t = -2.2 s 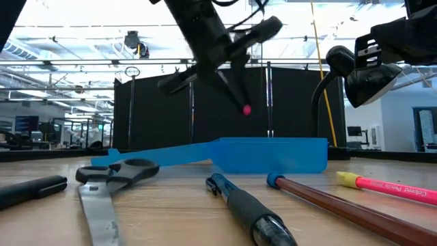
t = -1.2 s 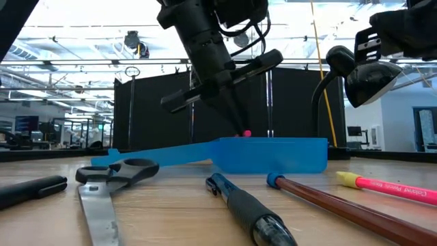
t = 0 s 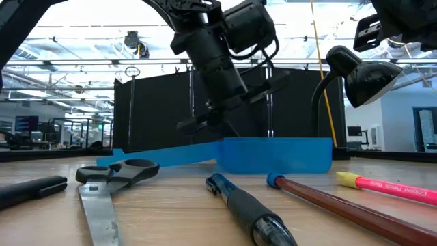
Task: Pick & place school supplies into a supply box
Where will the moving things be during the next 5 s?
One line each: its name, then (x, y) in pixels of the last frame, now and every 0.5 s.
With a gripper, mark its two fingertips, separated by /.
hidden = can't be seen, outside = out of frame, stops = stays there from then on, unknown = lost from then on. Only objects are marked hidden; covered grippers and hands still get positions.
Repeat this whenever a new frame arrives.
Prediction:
left gripper: (247, 149)/(265, 139) (239, 51)/(268, 39) outside outside outside (121, 54)/(121, 51) (126, 63)/(126, 60) (126, 66)/(126, 63) (126, 68)/(126, 65) stops
right gripper: (369, 0)/(369, 0) (369, 0)/(369, 0) (368, 0)/(368, 0) (346, 16)/(348, 12) outside outside outside (329, 111)/(347, 115) (333, 138)/(355, 140) (337, 165)/(364, 165) (337, 175)/(363, 173)

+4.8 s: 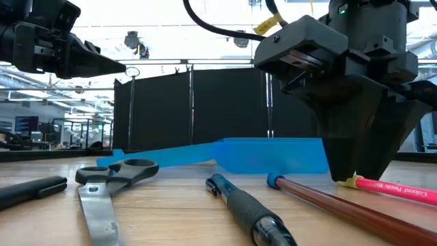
pink pencil with yellow eraser cap: (392, 189) (388, 173) (384, 158) (339, 98) (277, 95) (271, 129) (272, 146) (270, 151) (268, 155) (265, 158) (258, 162)
left gripper: (126, 70)/(126, 67) (126, 71)/(126, 68) (126, 72)/(126, 69) (125, 73)/(125, 71) (124, 77)/(124, 74) (123, 81)/(123, 78) (123, 81)/(123, 78) (122, 82)/(122, 80) (122, 84)/(122, 81) stops
right gripper: (339, 181)/(369, 180) (334, 166)/(355, 164) (328, 151)/(341, 147) (287, 96)/(296, 94) (242, 88)/(248, 87) (242, 121)/(248, 120) (246, 136)/(251, 135) (244, 132)/(251, 133) (242, 125)/(250, 127) (240, 114)/(249, 118) (244, 79)/(250, 81)

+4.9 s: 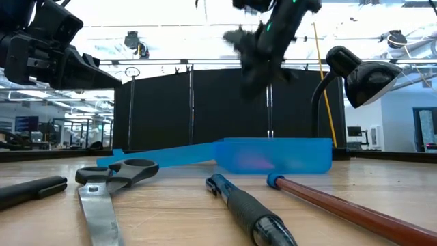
brown pencil with blue eraser cap: (358, 213) (358, 213) (358, 213) (358, 213) (358, 213) (358, 213) (358, 213) (359, 208) (361, 201) (363, 195) (329, 154)
left gripper: (122, 85)/(122, 83) (121, 88)/(121, 85) (121, 88)/(121, 85) (121, 86)/(121, 84) (120, 80)/(120, 77) (119, 84)/(119, 81) (118, 87)/(118, 85) (117, 88)/(117, 85) (117, 88)/(117, 85) (117, 88)/(117, 85) (114, 90)/(114, 88)
right gripper: (242, 96)/(249, 100) (249, 12)/(255, 7) (277, 74)/(284, 72) (294, 42)/(302, 40) (250, 30)/(256, 28) (251, 65)/(262, 67) (251, 100)/(268, 106) (262, 129)/(280, 133) (276, 156)/(293, 157) (290, 184)/(306, 182) (270, 150)/(283, 148)

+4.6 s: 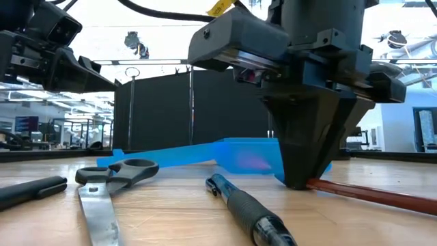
brown pencil with blue eraser cap: (363, 193) (320, 144) (277, 94) (266, 101) (273, 137) hidden hidden hidden hidden hidden hidden
left gripper: (117, 88)/(117, 85) (113, 91)/(113, 88) (109, 94)/(109, 91) (106, 98)/(106, 95) (104, 101)/(104, 98) (106, 97)/(106, 94) (106, 96)/(106, 93) (106, 97)/(106, 94) (102, 102)/(102, 99) (98, 109)/(97, 106) (89, 112)/(86, 108)
right gripper: (293, 189)/(309, 187) (264, 140)/(276, 138) (236, 91)/(244, 90) (236, 98)/(243, 97) (252, 136)/(259, 135) (254, 149)/(260, 149) (250, 152)/(258, 154) (244, 139)/(254, 143) (236, 87)/(247, 91) (223, 57)/(227, 60) (253, 65)/(256, 69)

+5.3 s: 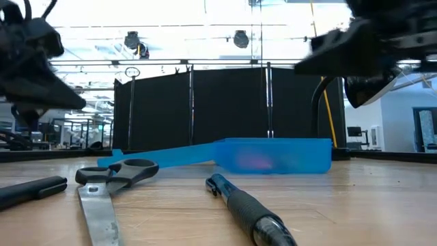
black capped pen: (29, 191) (29, 191) (29, 191) (29, 191) (29, 191) (29, 191) (30, 187) (25, 157) (58, 83) (173, 102) (238, 126)
left gripper: (85, 106)/(83, 102) (60, 15)/(53, 11) (50, 63)/(53, 60) (40, 112)/(52, 110) (3, 187)/(21, 182) (0, 206)/(0, 200) (0, 201)/(0, 196) (14, 167)/(16, 162) (87, 89)/(97, 86) (181, 106)/(190, 104) (234, 128)/(243, 127)
right gripper: (294, 68)/(297, 72) (332, 63)/(335, 68) (345, 50)/(348, 55) (359, 38)/(361, 42) (363, 30)/(365, 34) (363, 28)/(365, 32) (365, 25)/(368, 30) (376, 20)/(378, 24) (376, 19)/(378, 23) (376, 16)/(379, 20) (377, 12)/(379, 16)

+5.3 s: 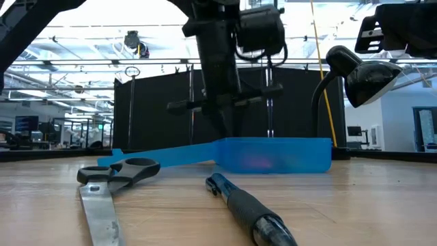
left gripper: (229, 145)/(237, 144) (233, 152)/(241, 150) (237, 123)/(258, 118) (212, 61)/(235, 48) (127, 23)/(146, 8) (56, 16)/(62, 6) (14, 11)/(12, 4) outside (80, 50)/(80, 46) (91, 57)/(91, 54) (98, 62)/(98, 59)
right gripper: (376, 9)/(379, 13) (376, 7)/(378, 11) (376, 11)/(379, 15) (376, 18)/(378, 23) (373, 18)/(375, 22) (368, 13)/(370, 17) (356, 16)/(358, 21) (324, 16)/(327, 18) (295, 0)/(300, 0) outside outside

